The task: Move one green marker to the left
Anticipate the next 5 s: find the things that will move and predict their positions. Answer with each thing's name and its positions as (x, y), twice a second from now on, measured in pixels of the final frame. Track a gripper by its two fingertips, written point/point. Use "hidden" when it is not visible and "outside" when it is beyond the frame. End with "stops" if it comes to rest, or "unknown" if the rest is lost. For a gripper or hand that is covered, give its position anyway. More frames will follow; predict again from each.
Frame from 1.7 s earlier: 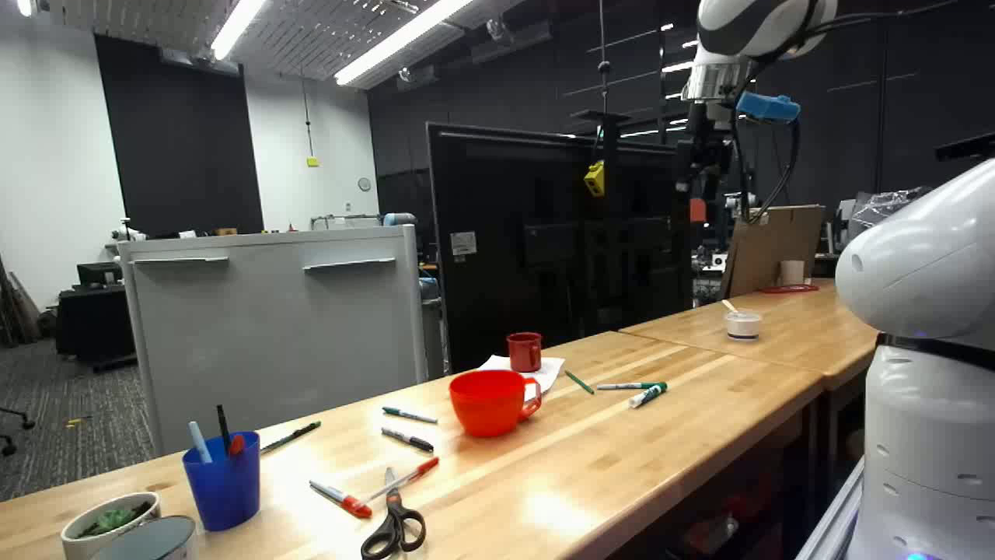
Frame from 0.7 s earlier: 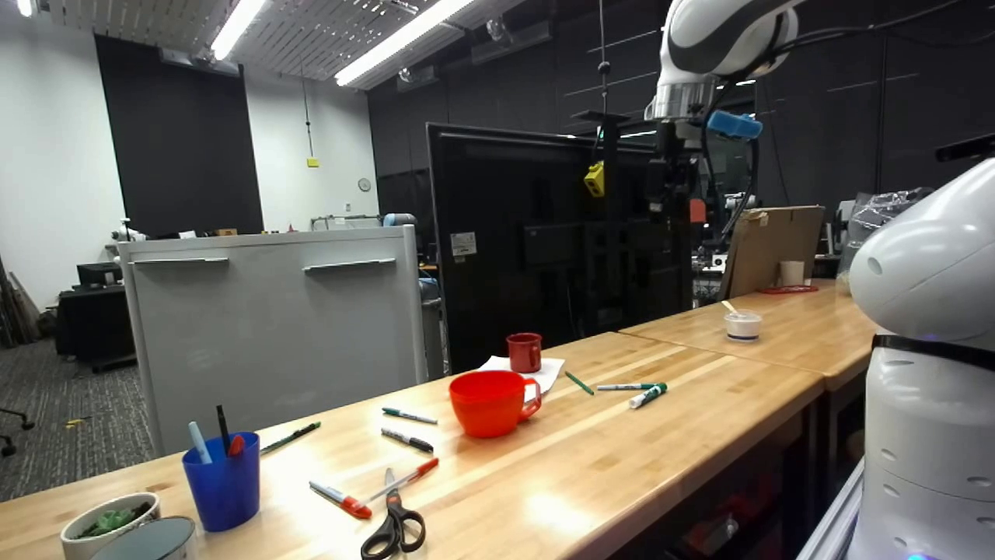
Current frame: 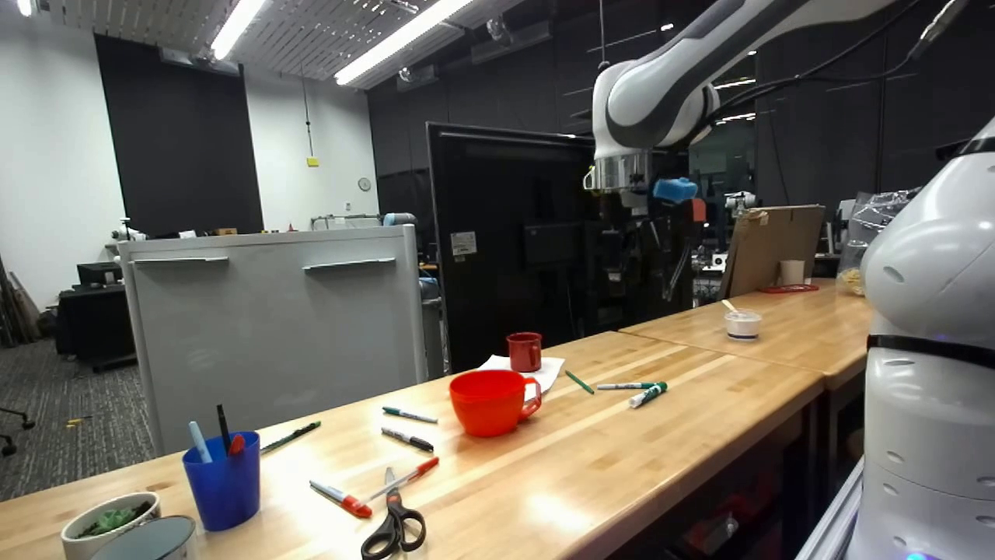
gripper: (632, 283)/(618, 295) (629, 304)/(624, 322) (628, 304)/(624, 323) (635, 319)/(643, 334) (640, 337)/(667, 348) (629, 349)/(661, 359) (629, 361)/(663, 368) (626, 372)/(660, 379) (629, 388)/(663, 394) (632, 397)/(665, 403) (637, 398)/(650, 401)

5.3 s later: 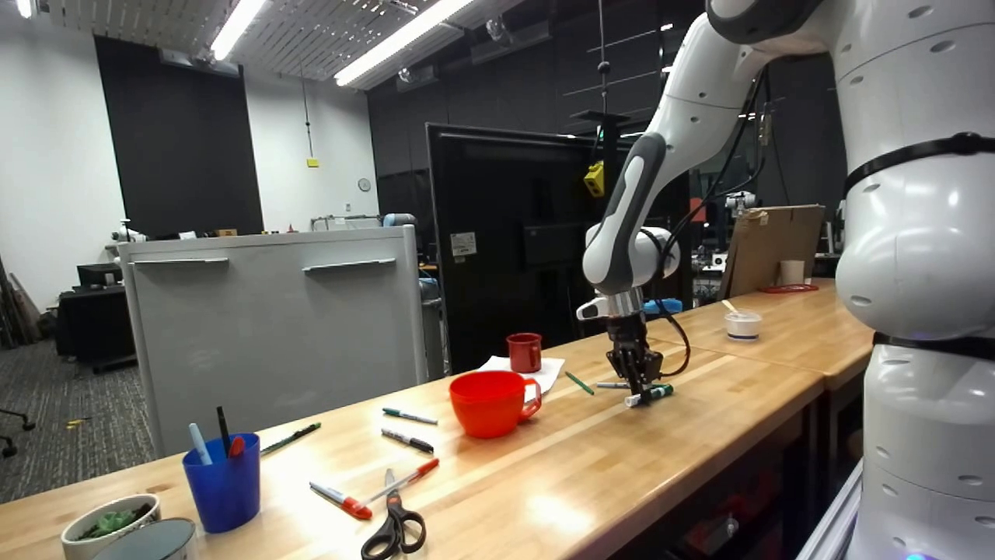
thick green-capped marker: (648, 397) (647, 384) (622, 328) (547, 292) (483, 296) (444, 315) (440, 317) (417, 338) (390, 364) (361, 398) (350, 413)
gripper: (640, 399)/(647, 401) (640, 390)/(647, 391) (611, 335)/(619, 336) (537, 295)/(545, 297) (471, 301)/(480, 303) (430, 323)/(438, 325) (428, 323)/(436, 325) (423, 329)/(431, 331) (379, 373)/(388, 375) (348, 404)/(358, 406) (338, 418)/(347, 420)

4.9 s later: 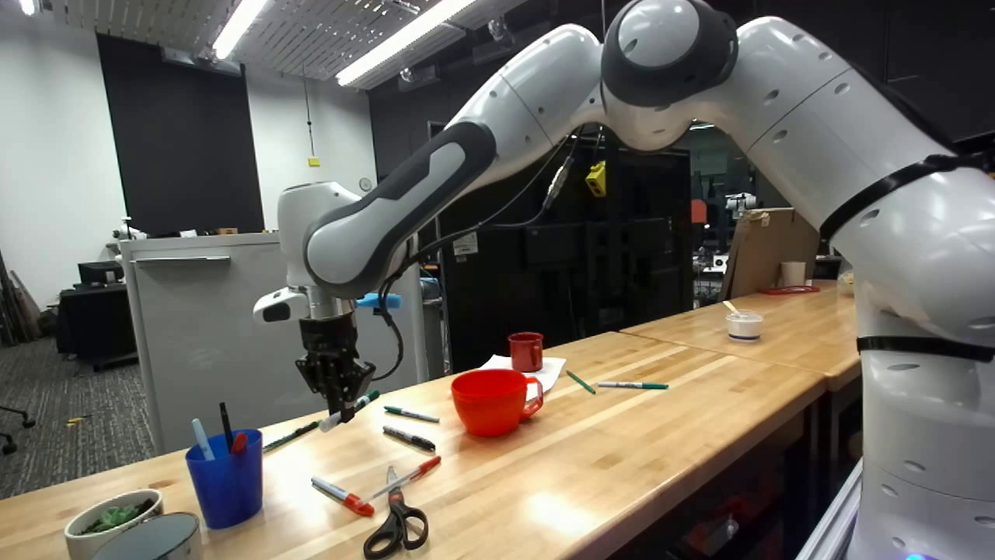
thick green-capped marker: (350, 411) (349, 426) (347, 442) stops
gripper: (339, 416)/(348, 418) (336, 432)/(345, 434) (331, 442)/(347, 446) (313, 430)/(349, 439) (324, 436)/(347, 442) (363, 459)/(363, 459) (367, 463)/(367, 463) (367, 463)/(367, 463) (360, 463)/(360, 463) (347, 459)/(347, 459) (337, 461)/(337, 461)

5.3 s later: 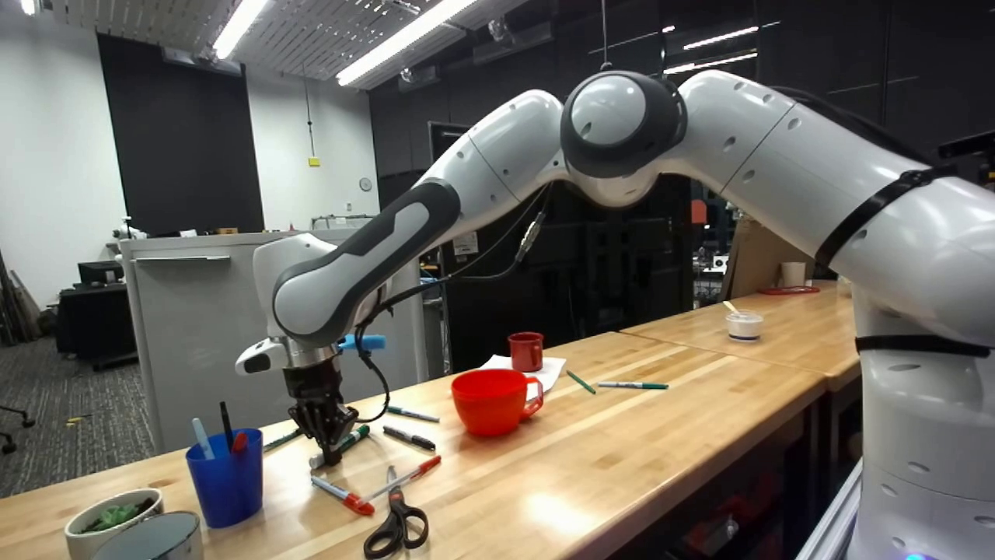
thick green-capped marker: (340, 446) (336, 445) (328, 443) (311, 437) (317, 439) (325, 441) (314, 438) (325, 440) stops
gripper: (335, 460)/(336, 460) (329, 458)/(330, 458) (323, 453)/(323, 453) (319, 420)/(320, 420) (328, 374)/(329, 374) (338, 360)/(339, 360) (343, 372)/(347, 373) (322, 351)/(351, 356) (391, 296)/(420, 305) (475, 270)/(489, 279) (478, 271)/(491, 280)

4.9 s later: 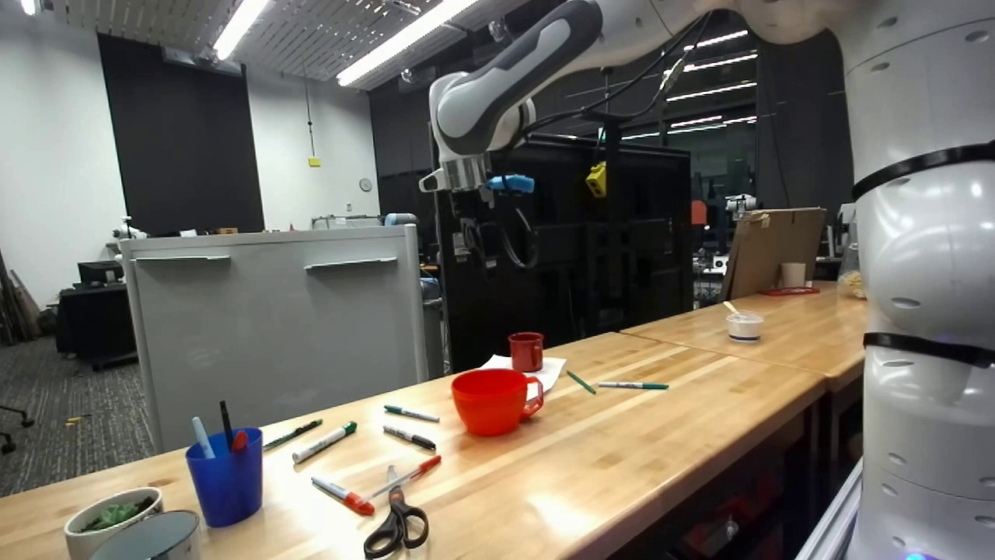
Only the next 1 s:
gripper: (479, 271)/(492, 280) (475, 278)/(488, 286) (460, 289)/(460, 299)

